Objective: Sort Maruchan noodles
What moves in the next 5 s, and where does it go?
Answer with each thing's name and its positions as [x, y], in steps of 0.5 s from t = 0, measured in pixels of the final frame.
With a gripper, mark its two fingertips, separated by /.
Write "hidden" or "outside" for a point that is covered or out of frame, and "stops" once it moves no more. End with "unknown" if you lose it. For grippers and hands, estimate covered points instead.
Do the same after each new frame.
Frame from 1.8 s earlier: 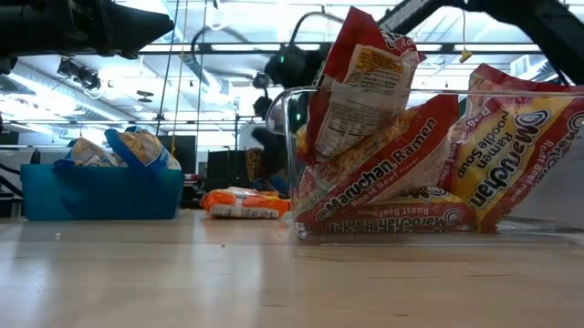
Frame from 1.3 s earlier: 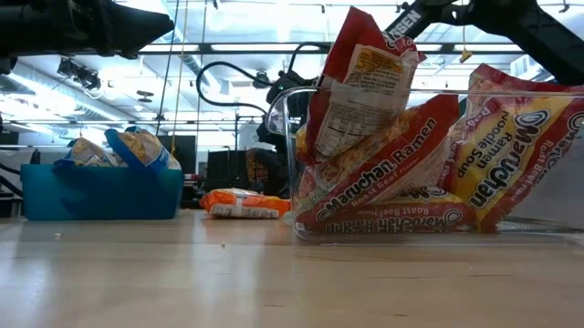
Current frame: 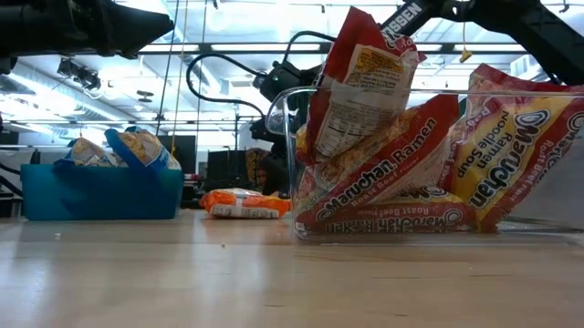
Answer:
orange ramen packet: [245, 204] [245, 204] [245, 204] [245, 204] [245, 204] [244, 204] [241, 203] [249, 191] [281, 164] [342, 145] [403, 125]
robot's right gripper: [266, 194]/[271, 189] [263, 197]/[269, 194] [251, 177]/[257, 176] [291, 197]/[291, 195] [298, 198]/[300, 198] [286, 202]/[290, 202] [284, 210]/[286, 210] [288, 191]/[288, 191] [308, 121]/[308, 121] [362, 76]/[362, 76] [415, 56]/[415, 55]

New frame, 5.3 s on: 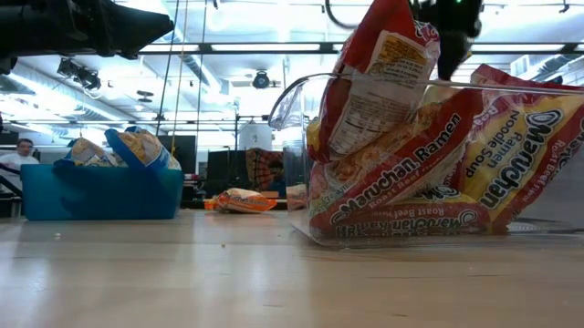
orange ramen packet: [243, 200] [243, 200] [243, 200] [243, 200] [243, 200] [243, 200] [243, 200] [243, 201] [244, 201] [247, 200] [255, 176]
robot's right gripper: [443, 82]/[443, 81] [435, 134]/[435, 132] [406, 110]/[409, 109] [310, 116]/[313, 117] [242, 156]/[249, 156] [221, 188]/[229, 182] [229, 198]/[231, 185] [228, 206]/[226, 193] [230, 212]/[227, 199] [234, 197]/[234, 196] [243, 144]/[243, 144]

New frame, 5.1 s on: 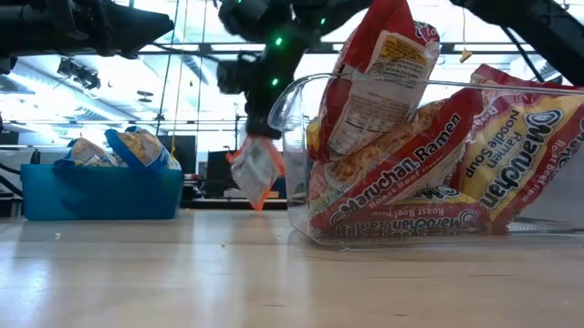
orange ramen packet: [256, 170] [318, 123] hidden [436, 117] hidden hidden hidden hidden hidden hidden hidden
robot's right gripper: [251, 132]/[251, 132] [312, 86]/[312, 86] [376, 67]/[376, 67] [444, 90]/[444, 90] [468, 97]/[468, 97] [472, 119]/[472, 119] [431, 142]/[431, 140] [413, 123]/[415, 122] [416, 105]/[418, 109] [424, 98]/[425, 103] [433, 101]/[432, 106]

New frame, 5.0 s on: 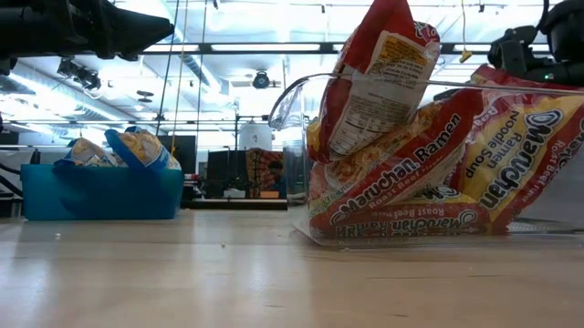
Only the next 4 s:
robot's left gripper: [174, 27]/[170, 22] [174, 27]/[170, 22] [174, 27]/[170, 22] [168, 40]/[161, 31] [128, 37]/[113, 26] [96, 67]/[73, 57] [88, 98]/[65, 92] stops

